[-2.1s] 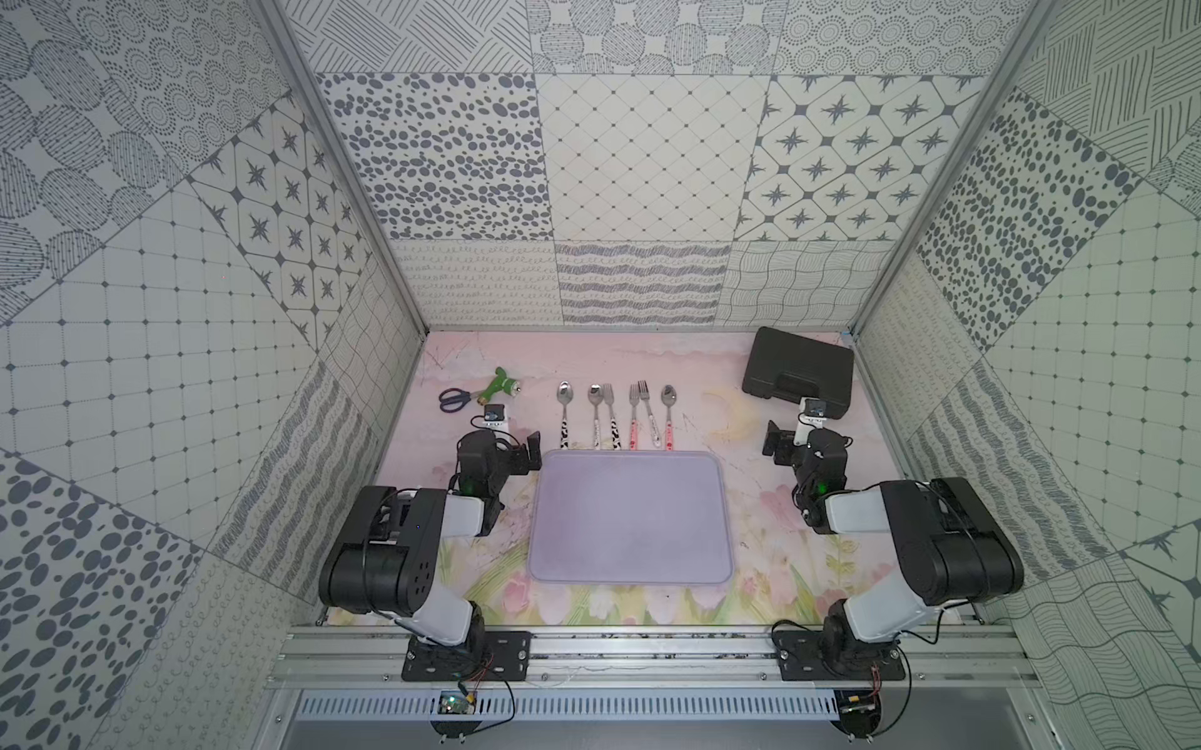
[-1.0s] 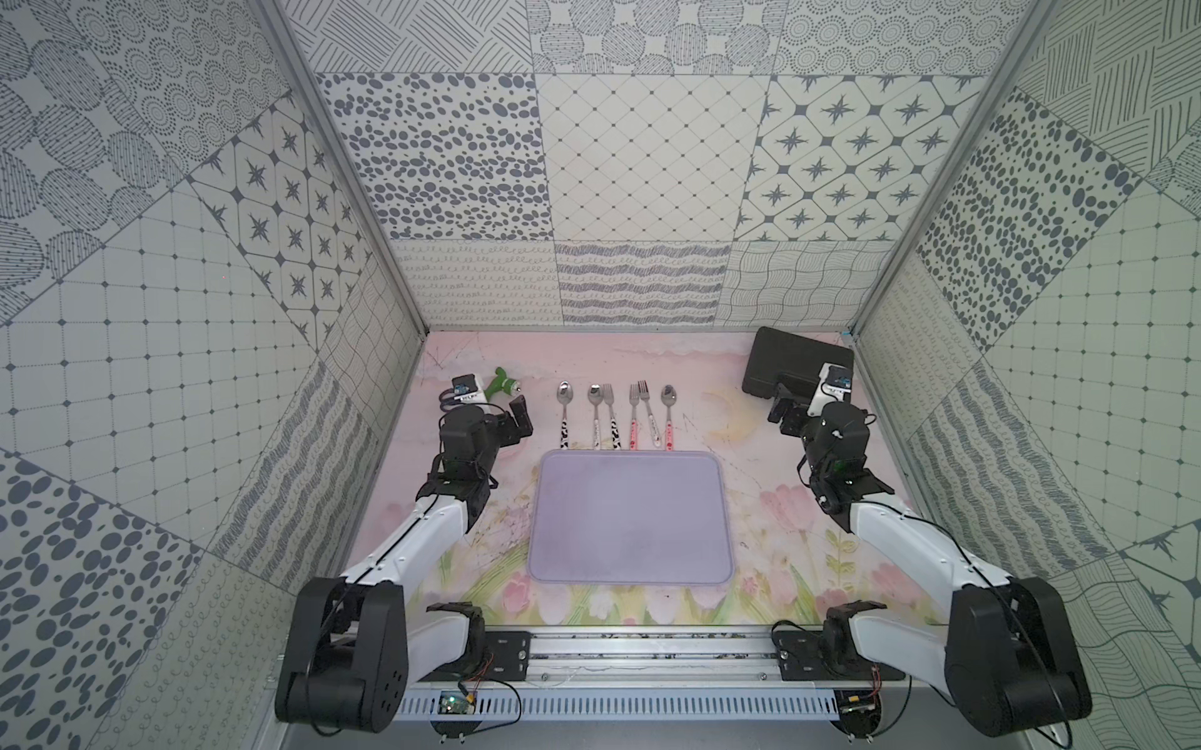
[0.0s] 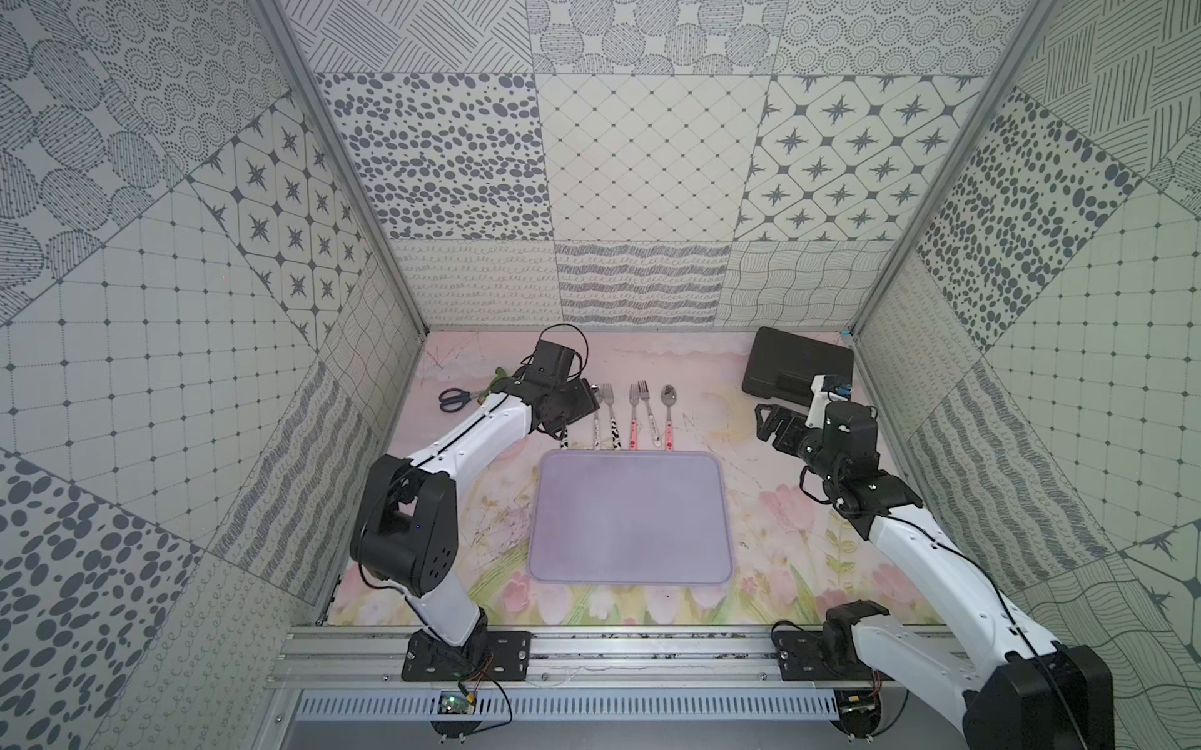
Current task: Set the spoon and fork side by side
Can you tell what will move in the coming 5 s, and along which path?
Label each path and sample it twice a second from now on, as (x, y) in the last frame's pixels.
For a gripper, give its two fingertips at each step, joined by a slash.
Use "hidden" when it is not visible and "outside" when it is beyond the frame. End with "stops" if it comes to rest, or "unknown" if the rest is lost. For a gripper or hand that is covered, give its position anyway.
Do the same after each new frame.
fork with black-and-white patterned handle: (612, 416) (612, 416) (612, 416) (612, 416) (612, 416) (613, 414) (608, 424) (582, 463) (557, 512) (546, 527) (544, 529)
left gripper: (587, 414)/(561, 405) (626, 413)/(603, 410) (627, 418)/(606, 416) (622, 424)/(605, 424) (617, 423)/(608, 423) (616, 420)/(609, 420) (612, 429)/(604, 429) (585, 469)/(578, 469) (561, 517)/(554, 517) (550, 534)/(542, 534) (552, 534)/(538, 534)

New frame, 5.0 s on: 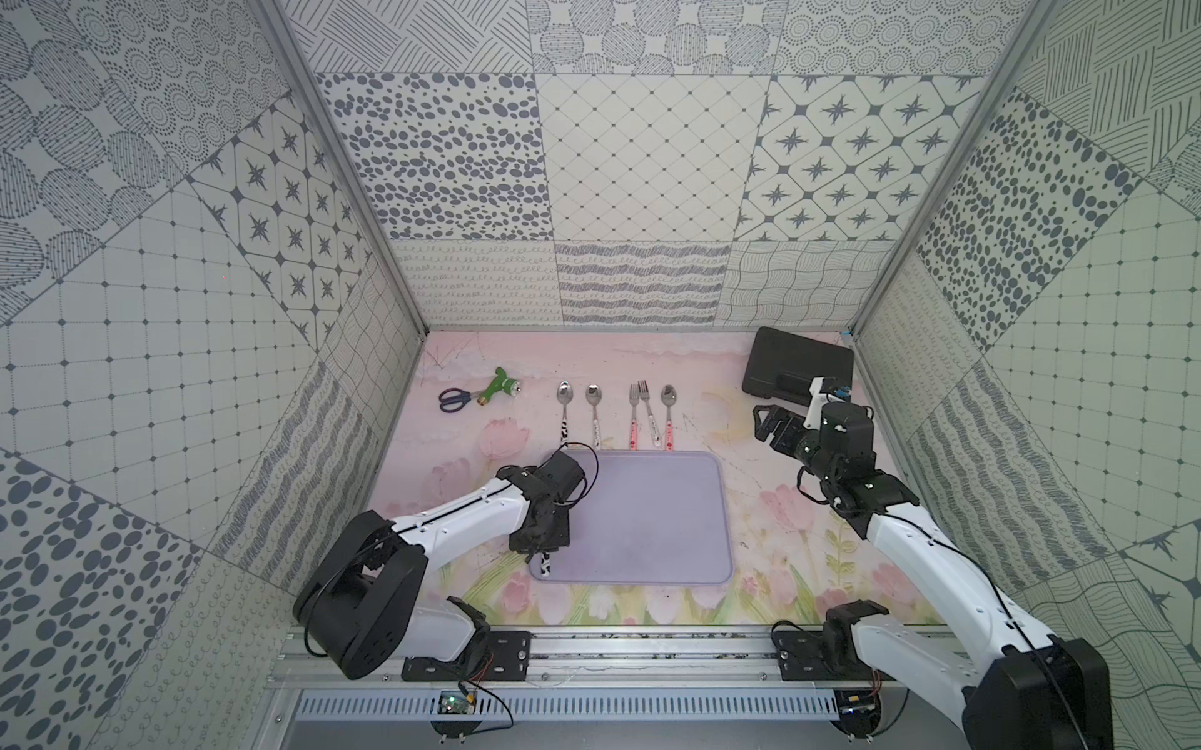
spoon with black-and-white patterned handle: (563, 416) (563, 416) (563, 416) (563, 416) (563, 416) (563, 416) (564, 416) (565, 416) (568, 420) (571, 444) (565, 485)
left gripper: (552, 534)/(539, 534) (557, 525)/(535, 525) (575, 482)/(554, 482) (588, 439)/(567, 439) (581, 420)/(561, 420) (576, 422)/(557, 422) (571, 424)/(558, 424) (569, 424)/(562, 424) (572, 427)/(564, 427) (575, 450)/(567, 450) (569, 493)/(562, 493)

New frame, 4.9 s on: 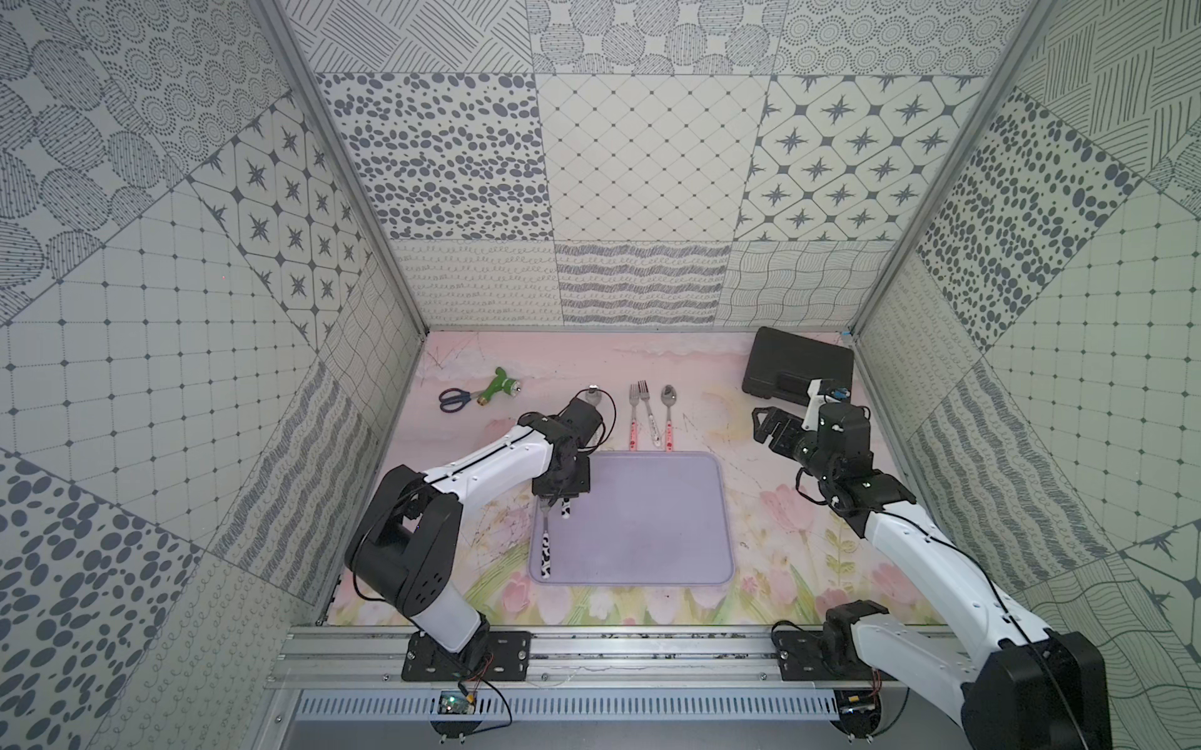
spoon with black-and-white patterned handle: (567, 478) (560, 513) (561, 530) stops
left gripper: (570, 486)/(563, 486) (563, 521)/(556, 521) (565, 539)/(557, 539) (565, 542)/(557, 542) (569, 542)/(554, 542) (572, 539)/(551, 539) (575, 523)/(553, 523) (600, 490)/(577, 490) (628, 453)/(606, 453) (650, 427)/(630, 427) (660, 418)/(642, 418)

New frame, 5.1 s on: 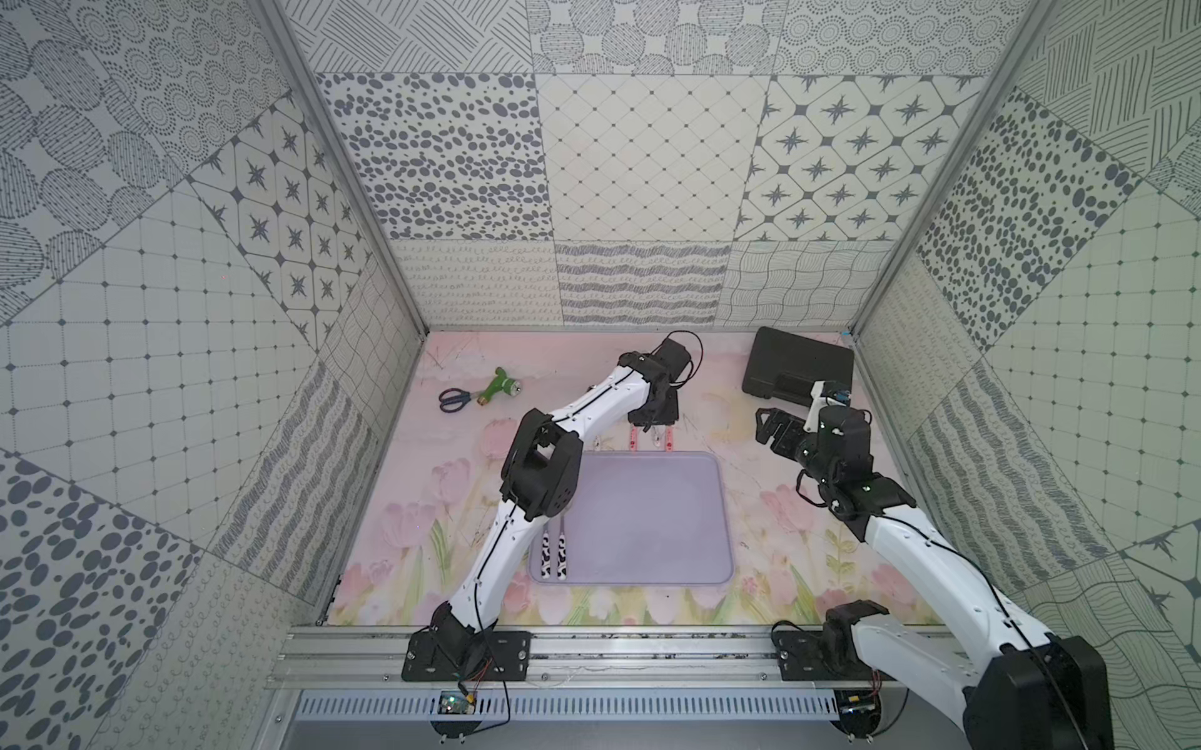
fork with white handle: (649, 412) (649, 412) (650, 413) (651, 414) (651, 414) (649, 418) (640, 439) (626, 472) (610, 503) (602, 527) (600, 534)
left gripper: (662, 416)/(644, 416) (660, 418)/(644, 418) (658, 420)/(646, 420) (657, 420)/(649, 420) (656, 418)/(649, 418) (653, 422)/(645, 422) (644, 445)/(637, 445) (629, 479)/(622, 479) (614, 511)/(606, 511) (606, 536)/(599, 536) (606, 546)/(598, 546)

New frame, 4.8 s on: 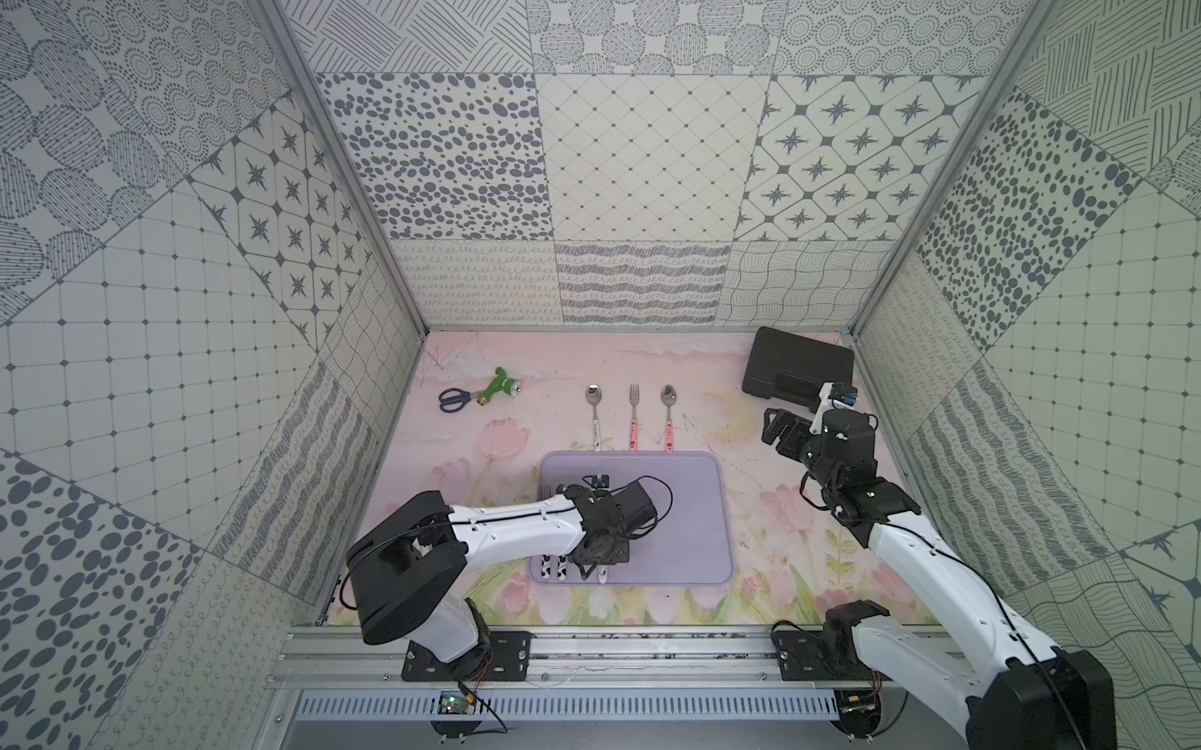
left gripper: (606, 546)/(599, 546) (606, 547)/(597, 547) (612, 546)/(591, 546) (616, 531)/(593, 531) (612, 487)/(590, 487) (607, 453)/(586, 453) (606, 436)/(587, 436) (605, 430)/(588, 430) (600, 427)/(593, 427) stops

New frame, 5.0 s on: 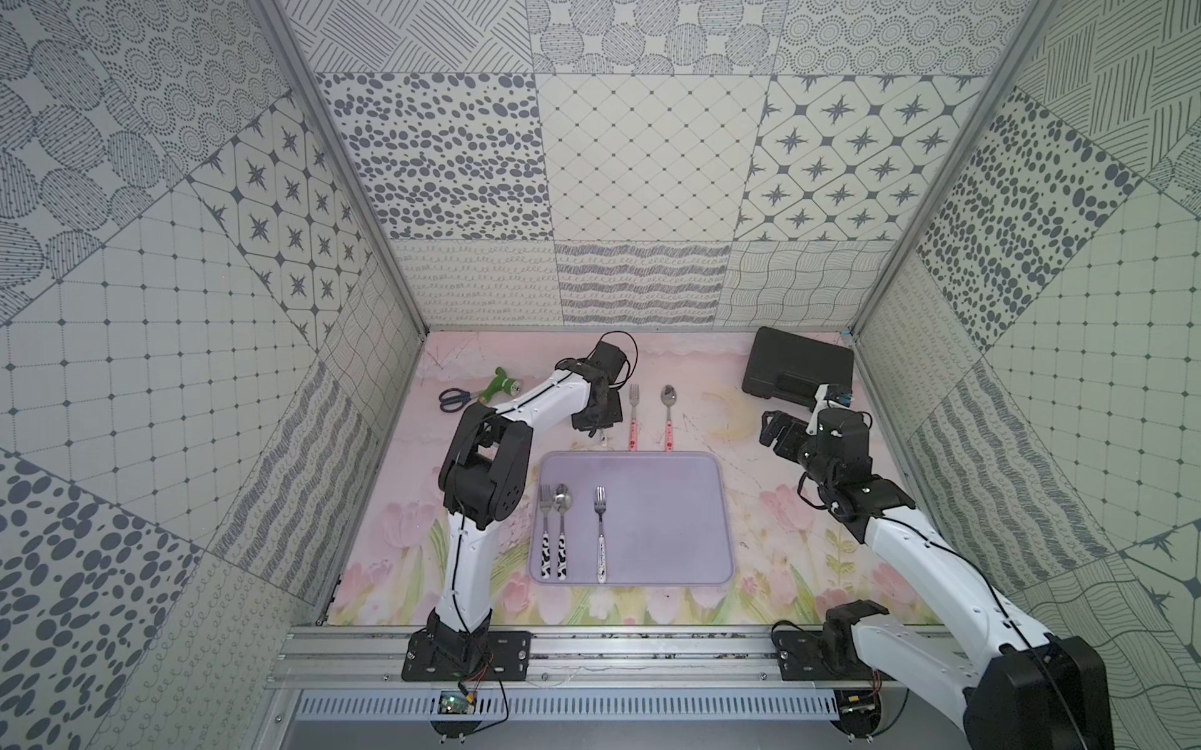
spoon with white handle: (600, 414) (603, 426) (610, 453) (616, 482) (622, 510) (622, 528) stops
left gripper: (604, 422)/(597, 422) (607, 432)/(600, 432) (614, 460)/(606, 460) (620, 491)/(612, 491) (626, 521)/(618, 521) (626, 539)/(619, 539) (625, 544)/(617, 544) (624, 547)/(615, 547) (626, 547)/(611, 547) (630, 544)/(611, 544) (635, 525)/(613, 525)

